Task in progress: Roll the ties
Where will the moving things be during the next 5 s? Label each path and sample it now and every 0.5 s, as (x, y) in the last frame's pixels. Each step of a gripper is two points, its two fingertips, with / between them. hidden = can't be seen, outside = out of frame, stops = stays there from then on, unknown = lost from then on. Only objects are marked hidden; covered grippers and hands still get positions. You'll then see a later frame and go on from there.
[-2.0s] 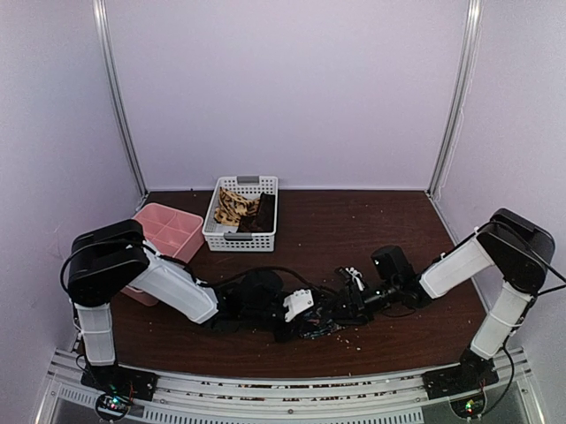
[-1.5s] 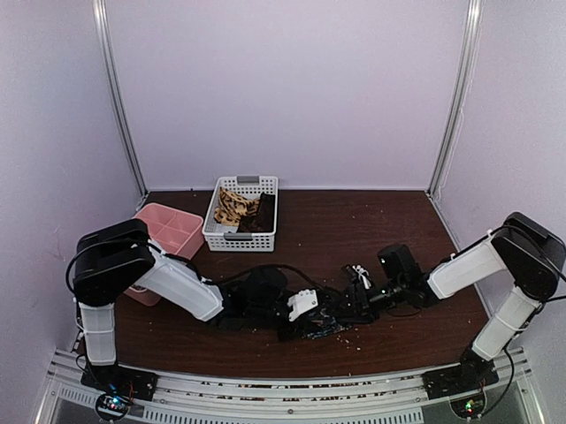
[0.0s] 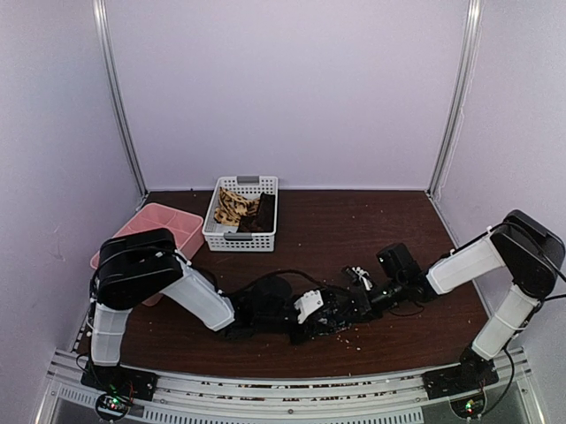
dark floral tie: (330, 319) (329, 320) (327, 321) (326, 321) (326, 317) (325, 314) (325, 311) (327, 308) (324, 308) (324, 267) (317, 243)
robot's left gripper: (328, 317)/(331, 329) (327, 319)/(330, 330) (327, 319)/(330, 330) (327, 319)/(330, 330) (325, 316)/(330, 336) (303, 303)/(317, 336) (313, 299)/(327, 332) (324, 306)/(331, 322) (305, 299)/(323, 329) (264, 259)/(294, 283) (263, 242)/(285, 261)
robot's right gripper: (336, 318)/(337, 318) (341, 305)/(356, 311) (334, 312)/(344, 321) (331, 314)/(337, 320) (333, 314)/(334, 315) (335, 307)/(336, 308) (333, 305)/(333, 306) (331, 308)/(331, 308) (332, 304)/(333, 305) (336, 263)/(337, 264) (330, 237)/(330, 238)

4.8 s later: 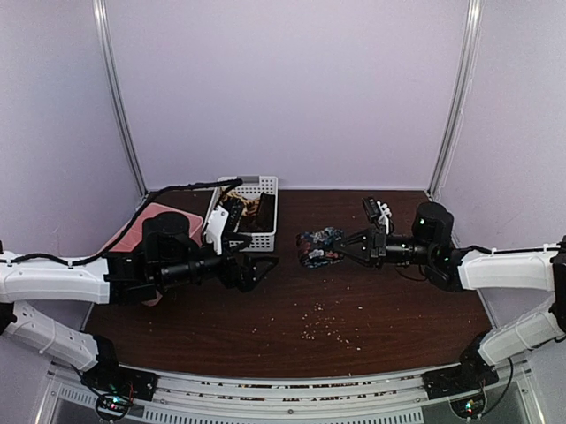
dark floral tie: (320, 247) (310, 235) (303, 227) (302, 228) (301, 230) (291, 232) (241, 228) (193, 240) (162, 244) (162, 245) (161, 248)
robot's left gripper: (252, 241)/(278, 261) (283, 230)/(298, 242) (298, 224)/(310, 227) (301, 222)/(312, 222) (305, 223)/(309, 223) (296, 226)/(302, 228) (239, 217)/(246, 219) (170, 230)/(178, 234) (165, 238)/(172, 242) (169, 242)/(175, 244) (162, 245)/(169, 248)
robot's right gripper: (333, 246)/(333, 247) (324, 226)/(323, 227) (315, 229)/(314, 229) (314, 228)/(314, 228) (315, 229)/(314, 229) (313, 231)/(312, 235) (314, 232)/(314, 240) (313, 239)/(311, 247) (317, 234)/(308, 244) (313, 237)/(305, 249) (308, 240)/(302, 252)

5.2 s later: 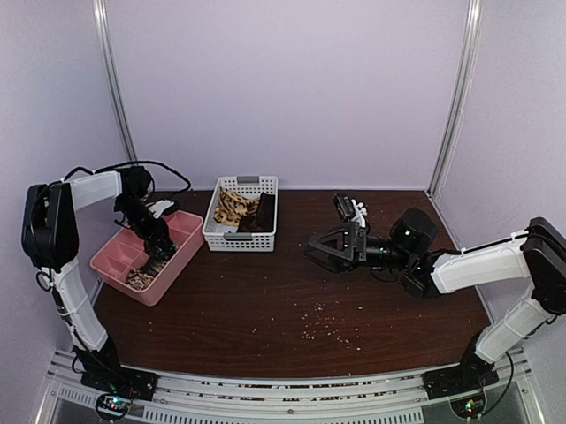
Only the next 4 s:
robot's left gripper: (162, 244)/(168, 248) (163, 253)/(170, 258) (163, 249)/(176, 256) (159, 239)/(176, 247) (162, 240)/(173, 246) (167, 248)/(179, 254) (157, 233)/(180, 245) (133, 175)/(161, 188) (163, 190)/(193, 199)
robot's right gripper: (309, 239)/(302, 251) (308, 239)/(302, 252) (308, 239)/(302, 252) (310, 237)/(303, 250) (310, 237)/(303, 250) (309, 238)/(303, 251) (310, 239)/(305, 252) (320, 220)/(324, 225) (381, 222)/(399, 222)

